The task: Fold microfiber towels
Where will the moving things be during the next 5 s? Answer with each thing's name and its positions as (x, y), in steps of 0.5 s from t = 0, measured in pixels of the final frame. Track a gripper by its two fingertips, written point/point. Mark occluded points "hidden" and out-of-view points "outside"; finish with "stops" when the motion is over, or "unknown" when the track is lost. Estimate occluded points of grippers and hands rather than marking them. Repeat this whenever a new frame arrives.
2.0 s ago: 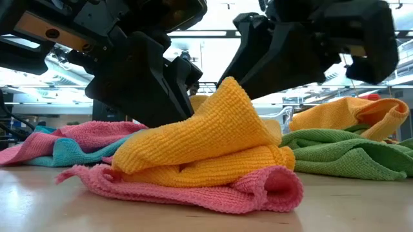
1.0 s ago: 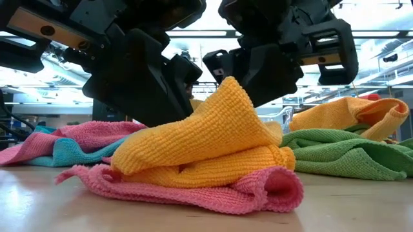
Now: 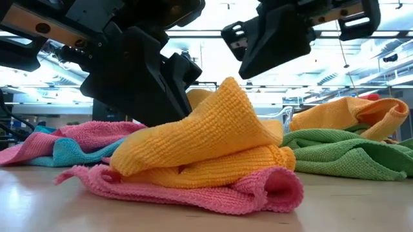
yellow microfiber towel: (208, 142) (208, 142) (208, 142) (207, 141) (216, 140) (219, 138) (218, 137) (220, 134) (235, 130) (251, 130) (248, 132)
robot's left gripper: (193, 142)/(186, 142) (193, 142)/(187, 143) (193, 142)/(187, 143) (192, 143)/(186, 144) (192, 143)/(185, 144) (203, 132)/(196, 133) (226, 92)/(219, 89) (165, 116)/(159, 116) (201, 113)/(198, 113) (213, 85)/(209, 85) (219, 85)/(216, 84)
robot's right gripper: (240, 77)/(239, 77) (226, 98)/(214, 98) (225, 120)/(213, 119) (230, 132)/(230, 132) (278, 106)/(277, 106) (279, 97)/(264, 103) (254, 78)/(236, 86) (230, 105)/(218, 108) (274, 108)/(255, 113) (350, 124)/(327, 129) (311, 61)/(296, 66)

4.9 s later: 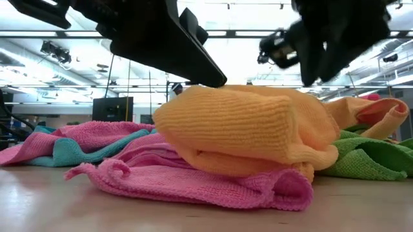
yellow microfiber towel: (249, 131) (243, 135) (253, 126) (251, 127) (248, 129) (247, 130) (281, 122) (301, 123) (298, 128) (303, 142) (307, 153)
robot's left gripper: (219, 84)/(216, 83) (218, 98)/(215, 97) (228, 69)/(219, 64) (218, 46)/(207, 42) (177, 75)/(133, 106) (215, 94)/(178, 137) (251, 88)/(217, 128) (266, 69)/(241, 101) (266, 74)/(227, 125) (283, 73)/(241, 124) (300, 124)/(256, 161)
robot's right gripper: (322, 77)/(306, 82) (284, 32)/(246, 46) (281, 133)/(259, 125) (295, 88)/(271, 93) (253, 34)/(236, 52) (263, 28)/(246, 49) (290, 42)/(270, 59) (298, 13)/(280, 33) (303, 27)/(285, 46) outside/(281, 13) outside/(290, 5)

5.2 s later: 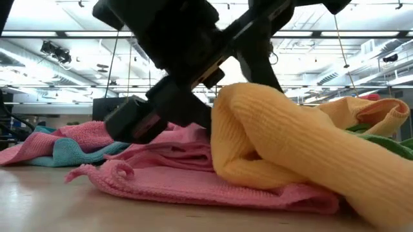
yellow microfiber towel: (308, 153) (289, 115) (270, 76) (259, 57) (259, 71) (257, 102) (258, 110) (257, 113) (250, 101) (252, 97) (258, 90)
pink microfiber towel: (203, 174) (187, 176) (172, 179) (163, 180) stops
robot's left gripper: (290, 131)/(256, 159) (245, 60)/(239, 63) (245, 27)/(244, 27) (252, 52)/(252, 52) (251, 63)/(251, 63) (254, 96)/(253, 97) (258, 101)/(258, 102) (252, 111)/(251, 112) (245, 89)/(244, 90) (248, 90)/(247, 91) (255, 83)/(254, 84)
robot's right gripper: outside/(294, 3) (312, 5)/(298, 28) outside/(306, 14) (315, 13)/(309, 20) (307, 29)/(305, 33) (306, 27)/(304, 32) (304, 27)/(304, 32) (303, 27)/(304, 32) (303, 26)/(303, 32) (282, 57)/(287, 54) (268, 54)/(273, 49)

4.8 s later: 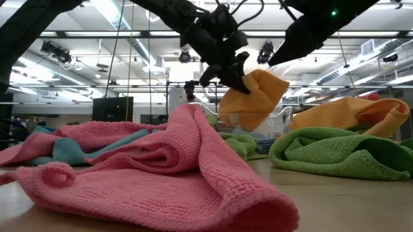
yellow microfiber towel: (253, 99) (266, 77) (273, 64) (275, 60) (277, 59) (284, 64) (291, 65) (289, 59) (265, 41) (257, 24) (248, 8)
robot's left gripper: (250, 91)/(249, 92) (265, 65)/(265, 65) (270, 58)/(271, 58) (271, 52)/(272, 51) (269, 55)/(269, 55) (262, 67)/(261, 66) (256, 83)/(258, 80) (258, 62)/(262, 67) (254, 3)/(263, 24) outside/(261, 16) outside/(260, 11)
robot's right gripper: (268, 65)/(275, 60) (272, 39)/(276, 33) (278, 38)/(277, 31) (284, 49)/(283, 42) (284, 48)/(284, 47) (288, 48)/(288, 48) (305, 39)/(305, 39) (297, 45)/(297, 46) (275, 20)/(276, 21) outside outside

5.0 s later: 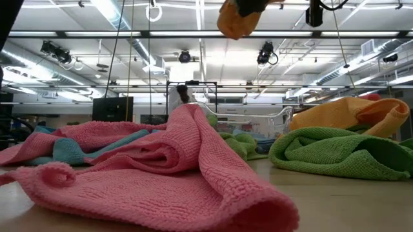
yellow microfiber towel: (248, 8) (247, 5) (245, 3) (248, 4) (255, 12) (257, 41) (257, 74) (254, 99) (255, 101) (256, 102) (261, 105)
robot's left gripper: outside/(260, 11) outside/(255, 17) outside/(258, 4) outside (265, 7)/(266, 11) (269, 50)/(268, 53) (260, 75)/(260, 76) (256, 94)/(255, 95) (255, 91)/(253, 93) (258, 98)/(257, 100) (262, 103)/(260, 106)
robot's right gripper: outside outside outside outside outside/(287, 1) outside/(310, 16) (307, 1)/(310, 19) (303, 7)/(309, 24) (293, 15)/(302, 31) (286, 13)/(294, 29) (282, 11)/(290, 27)

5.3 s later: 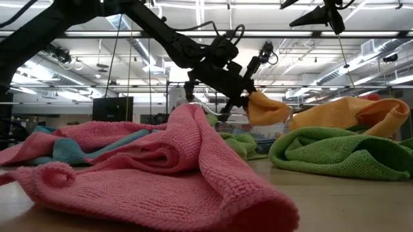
yellow microfiber towel: (267, 110) (264, 115) (262, 120) (260, 123) (260, 123) (262, 123) (264, 122) (267, 121) (262, 125) (259, 128) (259, 128)
robot's left gripper: (270, 106)/(268, 108) (266, 110)/(262, 116) (256, 107)/(245, 119) (250, 103)/(240, 111) (251, 105)/(237, 116) (255, 117)/(242, 127) (252, 121)/(246, 126) (265, 109)/(264, 110) (247, 131)/(239, 136) (247, 107)/(233, 118) (254, 106)/(248, 112)
robot's right gripper: (280, 10)/(289, 27) (280, 8)/(289, 25) (280, 8)/(289, 25) (281, 9)/(289, 25) (279, 28)/(288, 41) (276, 33)/(286, 45) stops

